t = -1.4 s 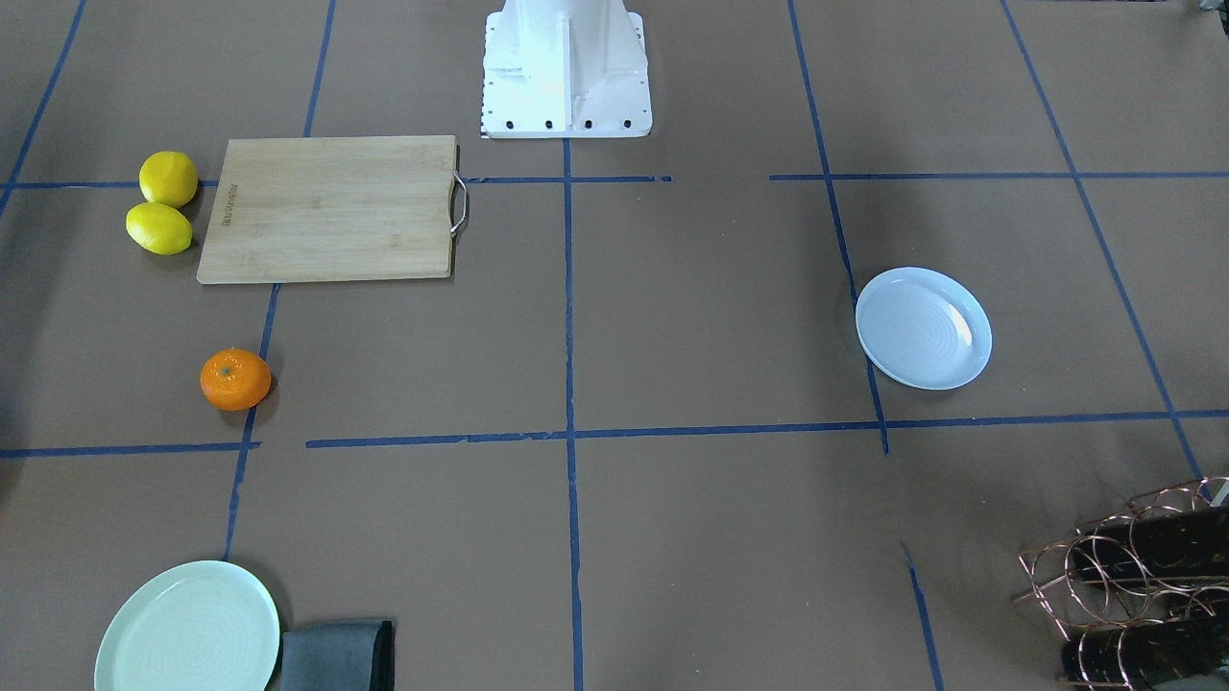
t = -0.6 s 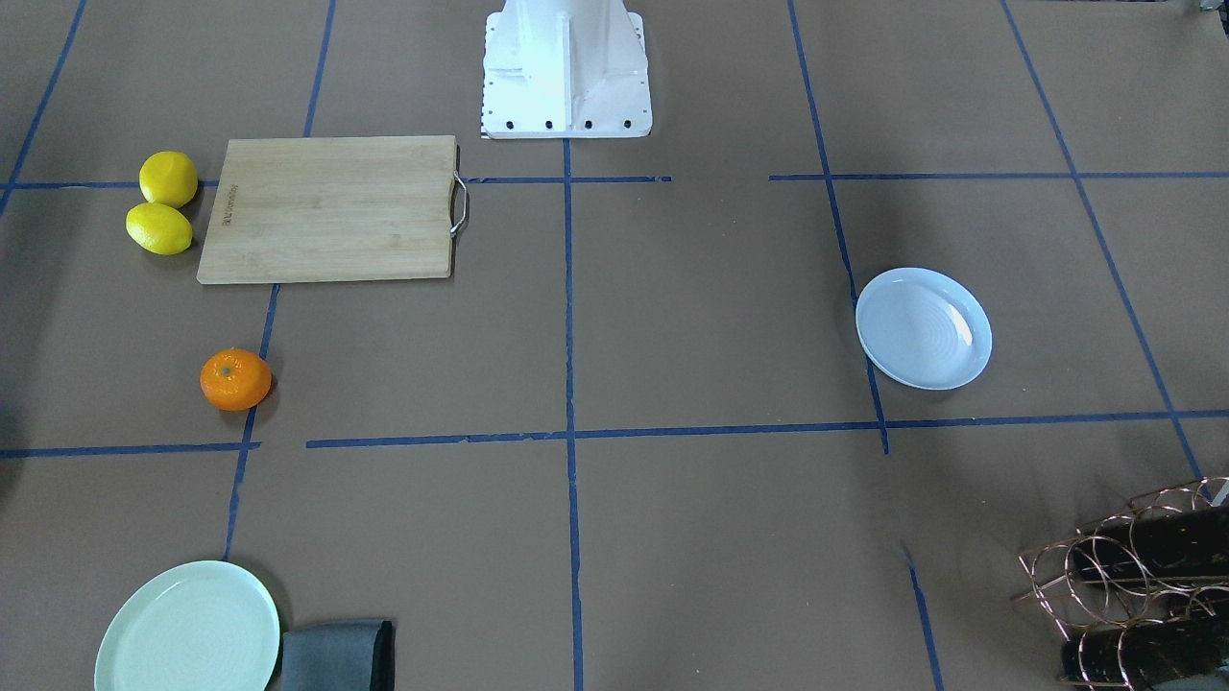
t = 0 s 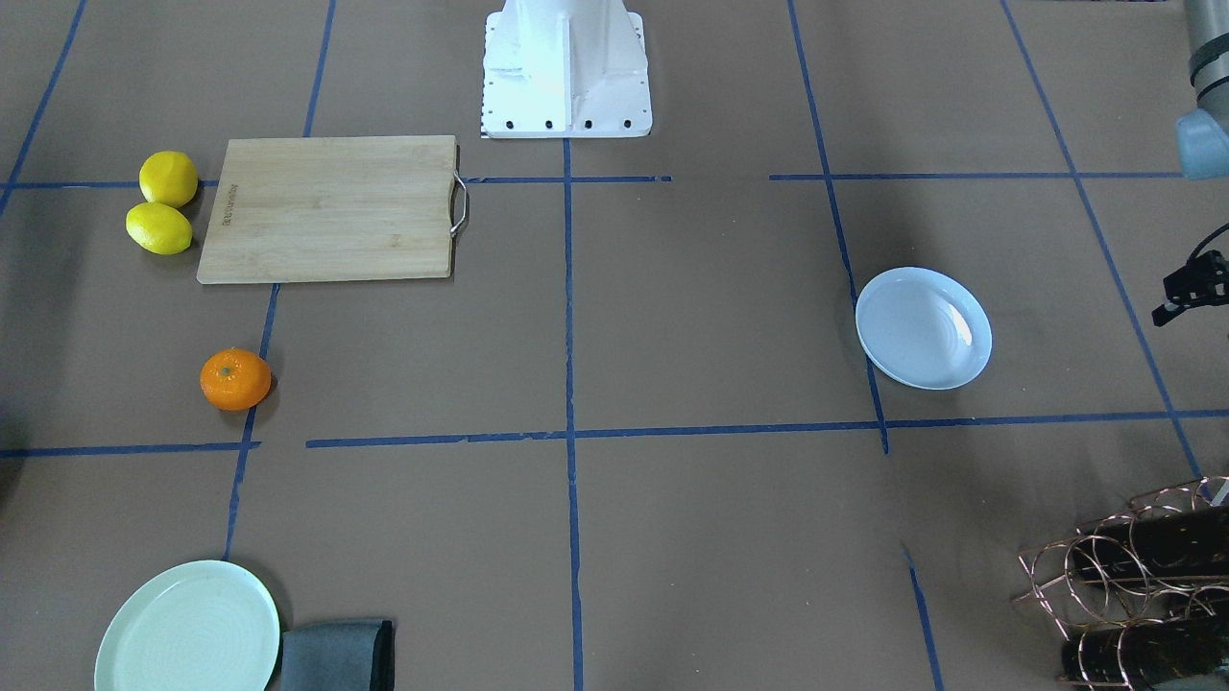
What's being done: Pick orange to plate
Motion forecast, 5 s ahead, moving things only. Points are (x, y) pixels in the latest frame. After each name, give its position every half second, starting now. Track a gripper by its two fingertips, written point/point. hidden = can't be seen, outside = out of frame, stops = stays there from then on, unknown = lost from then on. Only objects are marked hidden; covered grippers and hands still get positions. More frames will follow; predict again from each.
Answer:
light blue plate: (924, 328) (924, 328) (924, 328) (924, 328) (924, 328) (922, 328) (920, 328) (898, 330) (796, 342) (693, 353) (613, 361)
robot's left gripper: (1227, 343)/(1158, 322) (1102, 338)/(1043, 327) (1031, 330)/(980, 325) (999, 327)/(964, 324) (990, 327)/(964, 325) (983, 327)/(961, 325) (972, 326)/(971, 325) (990, 327)/(989, 327) (961, 357)/(960, 357) (791, 356)/(790, 356) (667, 338)/(666, 338)
robot's right gripper: outside outside outside outside outside outside outside outside outside (69, 351)/outside (207, 357)/(130, 351)

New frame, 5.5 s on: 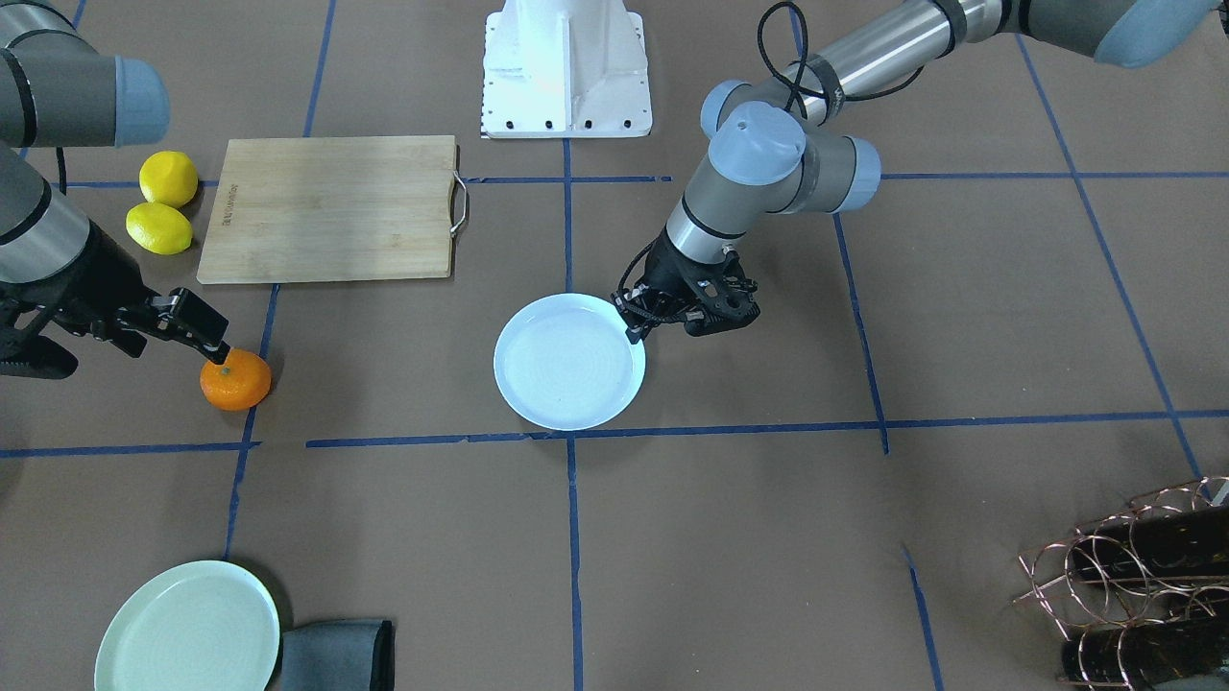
orange: (234, 380) (234, 380) (234, 380) (234, 380) (234, 380) (234, 380) (236, 379) (240, 377) (266, 374) (336, 368) (405, 362)
robot's left gripper: (631, 336)/(629, 336) (660, 335)/(624, 338) (709, 344)/(646, 340) (764, 367)/(699, 365) (772, 369)/(707, 367) (773, 369)/(708, 368) (775, 370)/(709, 369) (778, 372)/(712, 371) (798, 382)/(729, 376) (883, 390)/(811, 380) (1016, 400)/(934, 390)
robot's right gripper: (224, 358)/(147, 352) (226, 359)/(149, 352) (253, 362)/(176, 356) (259, 388)/(186, 385) (261, 393)/(189, 389) (268, 389)/(197, 386) (269, 385)/(198, 382) (271, 383)/(203, 380) (283, 371)/(227, 371) (333, 353)/(275, 356) (427, 352)/(370, 353)

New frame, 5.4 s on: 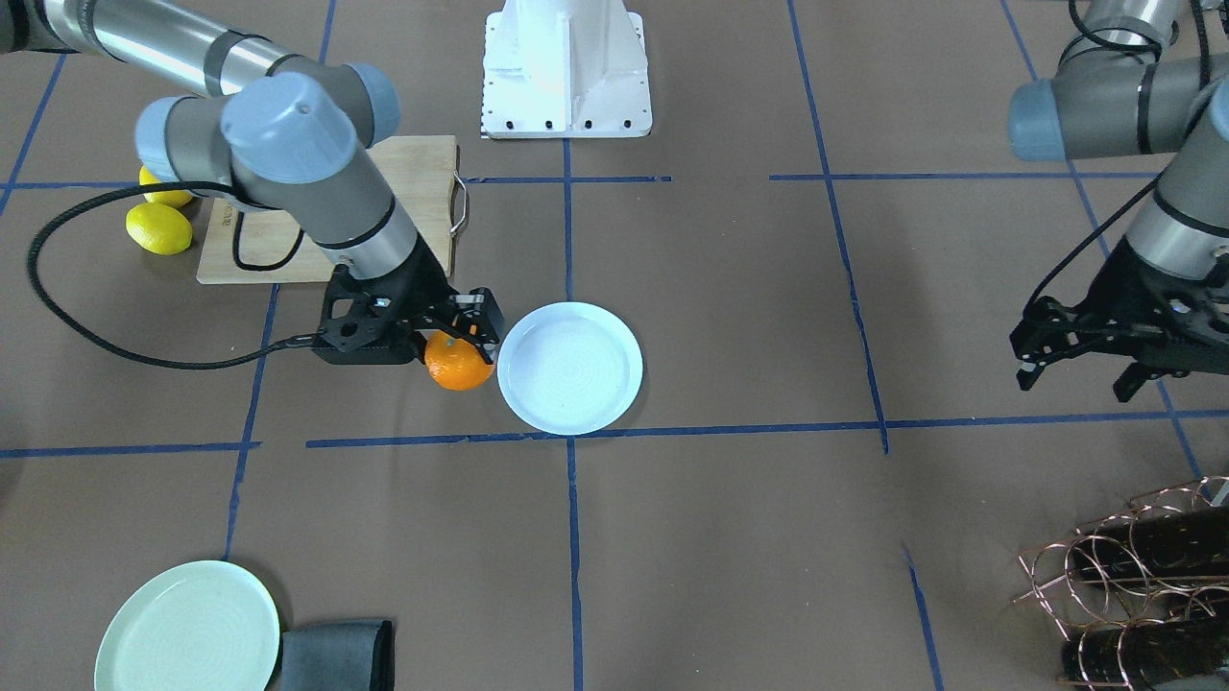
orange: (459, 357) (505, 360) (551, 364) (587, 363) stops
robot's left gripper: (1158, 392)/(1065, 380) outside/(1152, 363) outside/(1163, 350) outside/(1176, 331) outside outside outside stops
robot's right gripper: (524, 363)/(468, 363) (595, 355)/(541, 354) (612, 358)/(558, 357) (603, 367)/(534, 369) (492, 363)/(417, 372) (291, 367)/(208, 386) (44, 361)/outside outside outside outside outside

